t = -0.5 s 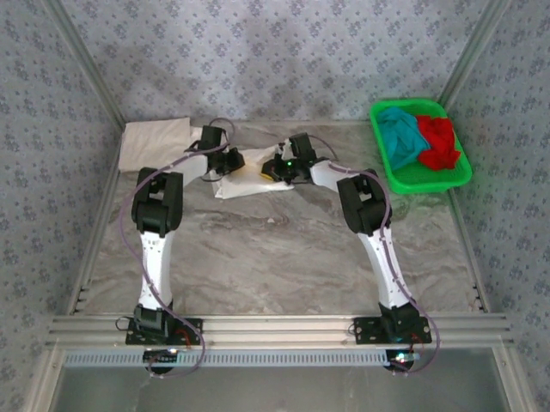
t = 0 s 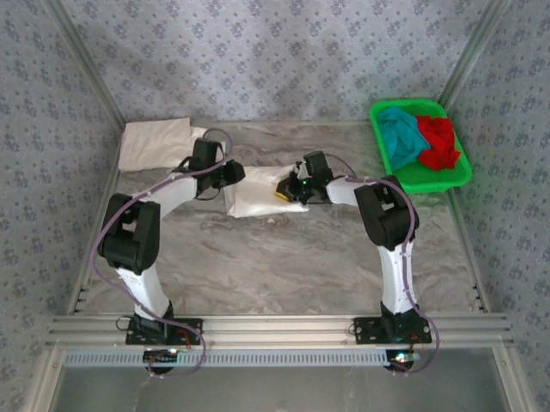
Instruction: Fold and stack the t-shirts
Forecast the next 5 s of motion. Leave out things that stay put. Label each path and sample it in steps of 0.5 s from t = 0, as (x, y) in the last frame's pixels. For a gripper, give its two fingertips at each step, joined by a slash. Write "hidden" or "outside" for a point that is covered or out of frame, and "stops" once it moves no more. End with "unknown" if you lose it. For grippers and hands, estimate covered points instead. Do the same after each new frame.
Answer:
folded white t-shirt: (266, 191) (267, 191) (268, 191) (269, 190) (269, 189) (271, 188) (273, 187) (260, 173) (236, 152) (210, 130) (193, 123)
robot's left gripper: (239, 174)/(243, 173) (249, 188)/(253, 187) (238, 194)/(247, 192) (209, 192)/(227, 180) (217, 207)/(234, 194) (235, 200)/(252, 189) (255, 195)/(263, 189) (250, 187)/(251, 187) (222, 155)/(224, 155) (198, 128)/(199, 128) (179, 117)/(181, 118)
robot's right gripper: (276, 191)/(276, 191) (274, 159)/(274, 159) (279, 162)/(279, 163) (272, 170)/(272, 170) (285, 192)/(286, 192) (286, 189)/(287, 190) (285, 188)/(286, 188) (282, 172)/(291, 177) (302, 151)/(311, 157) (309, 162)/(317, 168) (314, 168)/(322, 174)

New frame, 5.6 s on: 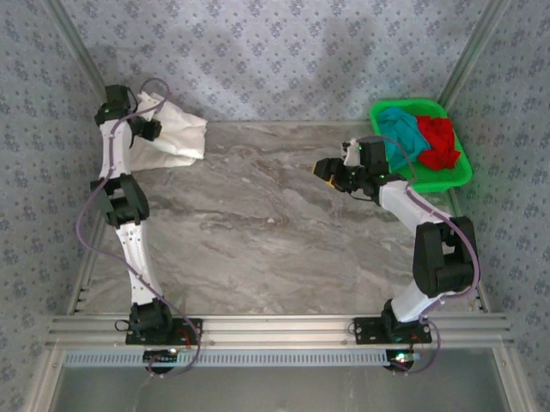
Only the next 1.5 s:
robot's left gripper: (157, 130)/(158, 130) (123, 121)/(149, 125) (107, 160)/(141, 151) (145, 212)/(174, 206)
robot's right gripper: (313, 170)/(322, 177) (312, 165)/(323, 172) (331, 166)/(359, 171) (379, 192)/(410, 199)

